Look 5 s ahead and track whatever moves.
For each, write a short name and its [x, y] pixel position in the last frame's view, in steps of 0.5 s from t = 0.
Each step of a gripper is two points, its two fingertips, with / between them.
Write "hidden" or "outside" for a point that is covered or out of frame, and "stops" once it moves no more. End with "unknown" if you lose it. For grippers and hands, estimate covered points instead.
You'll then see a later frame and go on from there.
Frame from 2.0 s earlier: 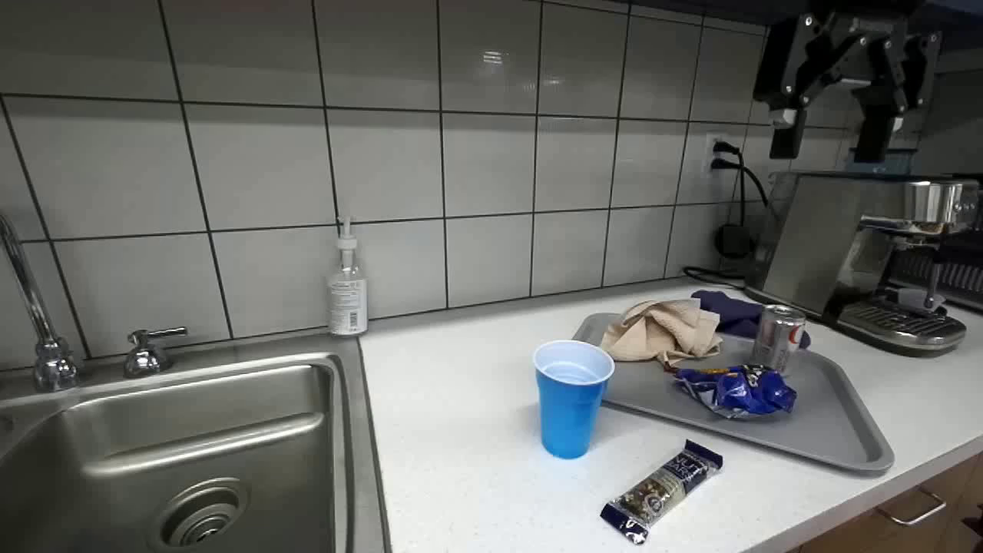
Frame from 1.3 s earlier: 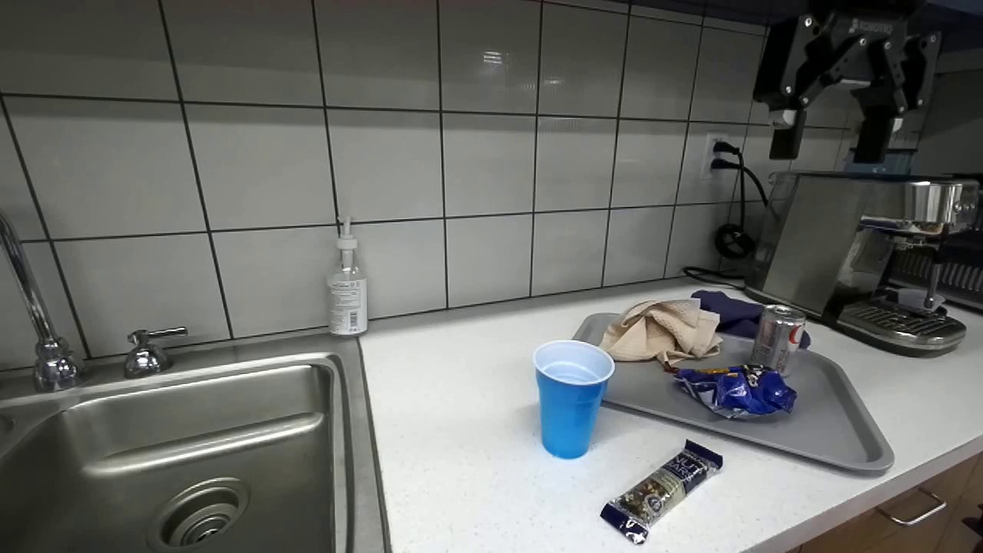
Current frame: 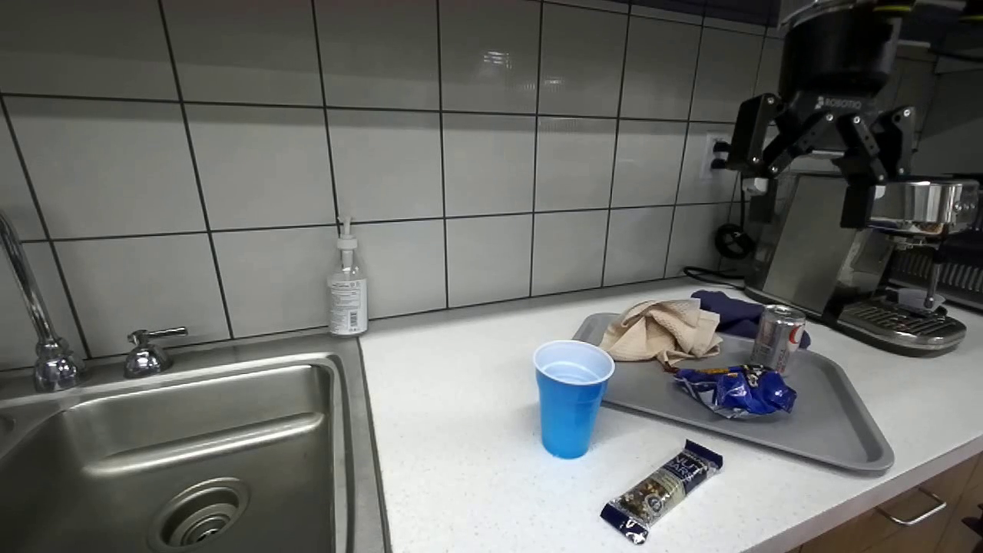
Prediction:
gripper: [847, 227]/[765, 224] [798, 264]/[715, 256] [748, 277]/[673, 265] [725, 279]/[655, 267] [725, 280]/[655, 268] [724, 298]/[657, 282] [718, 312]/[662, 294] [705, 320]/[656, 303] [685, 326]/[640, 309] [677, 314]/[634, 297] [675, 320]/[633, 304]

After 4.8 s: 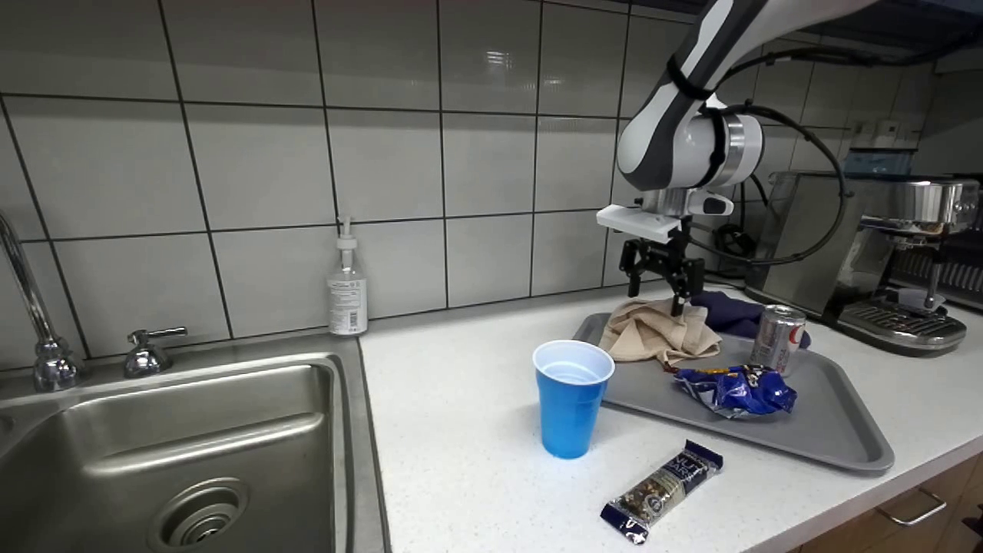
beige cloth: [659, 330] [659, 332] [659, 335] [659, 337] [660, 339] [661, 339] [662, 339] [663, 330] [661, 321] [640, 311] [619, 301]
gripper: [676, 315]/[634, 298] [673, 329]/[632, 313] [672, 339]/[630, 323] [677, 347]/[634, 332] [672, 349]/[638, 337] [658, 347]/[649, 344] [656, 346]/[651, 344] [661, 329]/[656, 327] [655, 305]/[650, 304] [632, 285]/[627, 284] [608, 272]/[603, 270]

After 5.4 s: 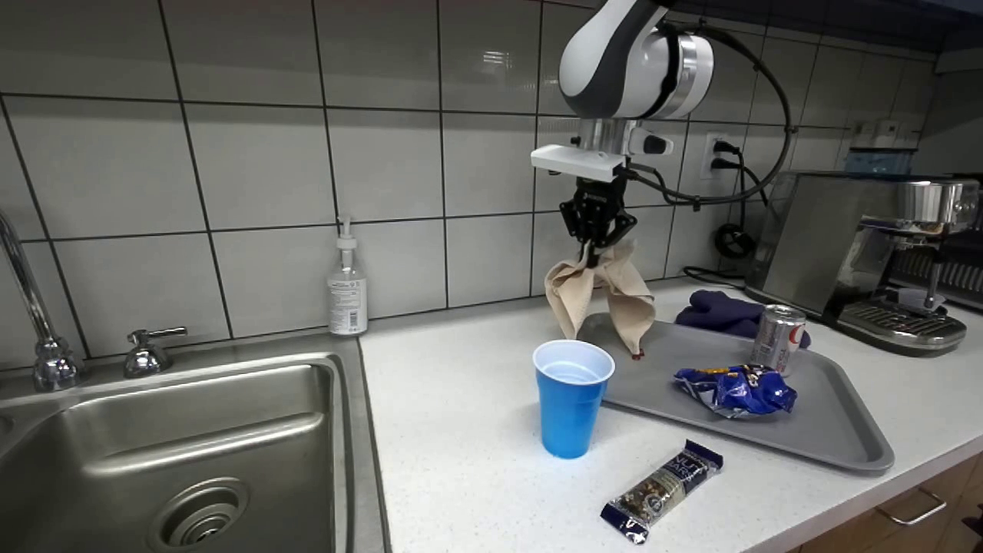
beige cloth: [602, 293] [577, 286] [544, 287] [513, 291] [493, 295] [480, 308] [478, 324] [474, 346] [466, 378] [462, 395] [462, 395]
gripper: [591, 267]/[586, 265] [565, 258]/[560, 257] [533, 260]/[527, 258] [505, 264]/[499, 262] [485, 269]/[479, 267] [471, 282]/[465, 280] [471, 299]/[464, 297] [469, 298]/[463, 296] [484, 298]/[449, 289] [494, 294]/[440, 279] [505, 278]/[451, 265]

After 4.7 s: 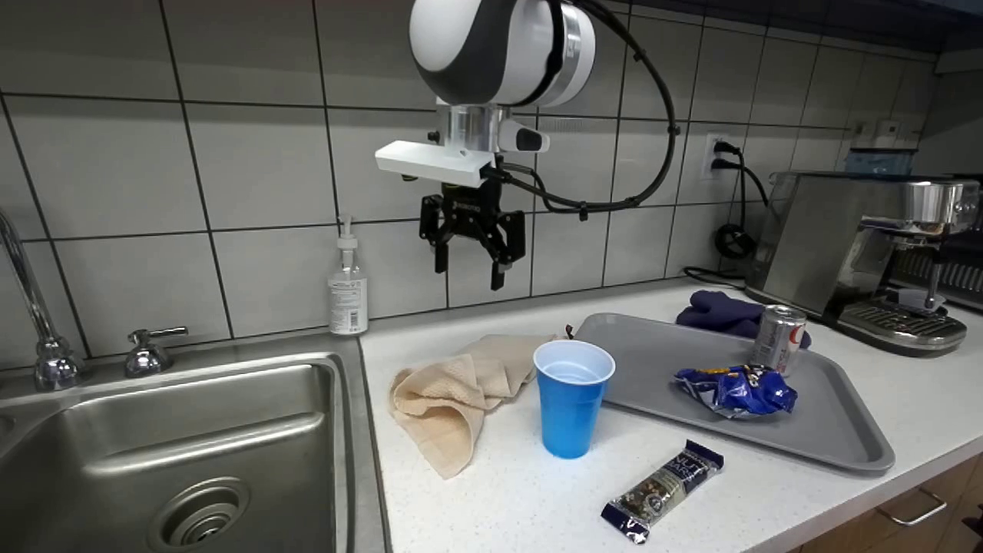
gripper: [495, 287]/[442, 272] [516, 271]/[460, 259] [548, 263]/[492, 252] [588, 271]/[534, 260] [624, 275]/[572, 264] [665, 279]/[613, 268] [711, 276]/[656, 266] [753, 279]/[697, 268] [782, 284]/[724, 273] [801, 298]/[739, 289] [803, 304]/[740, 296]

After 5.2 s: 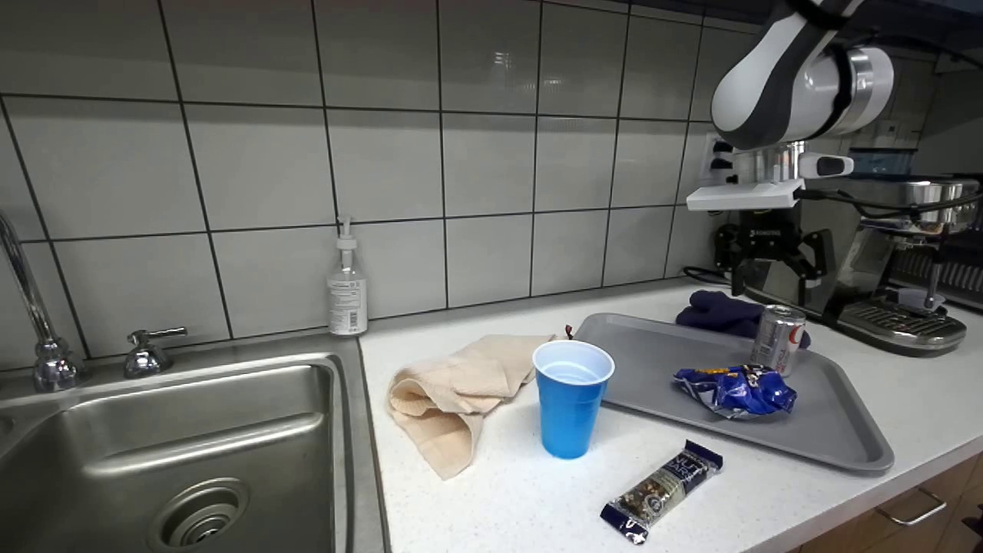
silver soda can: [777, 341] [777, 341] [777, 341] [777, 341] [777, 341] [777, 341] [776, 341] [773, 339] [774, 336] [791, 331] [816, 322]
gripper: [803, 304]/[740, 296] [803, 309]/[739, 301] [797, 316]/[736, 305] [794, 320]/[734, 307] [804, 323]/[744, 310] [806, 330]/[747, 316] [806, 331]/[751, 319] [797, 332]/[758, 322] [799, 331]/[760, 321] [817, 323]/[776, 313] [845, 315]/[801, 305]

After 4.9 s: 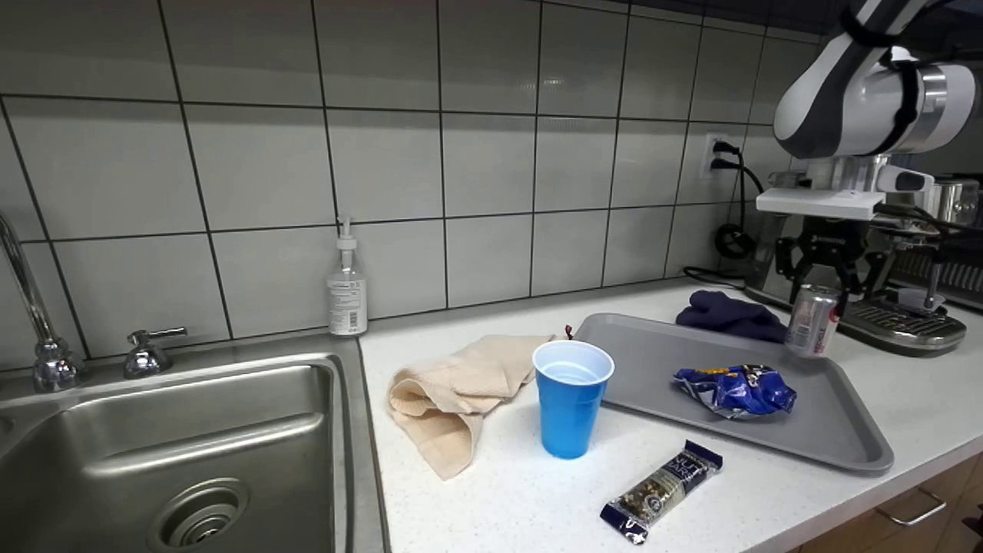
silver soda can: [813, 321] [841, 327] [856, 335] [869, 343] [884, 351] [899, 359] stops
gripper: [841, 315]/[797, 305] [874, 321]/[827, 310] [900, 330]/[851, 317] [906, 342]/[857, 328] [917, 347]/[867, 333] [934, 354]/[882, 339] [934, 360]/[880, 345] [942, 355]/[865, 334] [937, 345]/[860, 326] [928, 334]/[851, 316] [903, 321]/[830, 304]

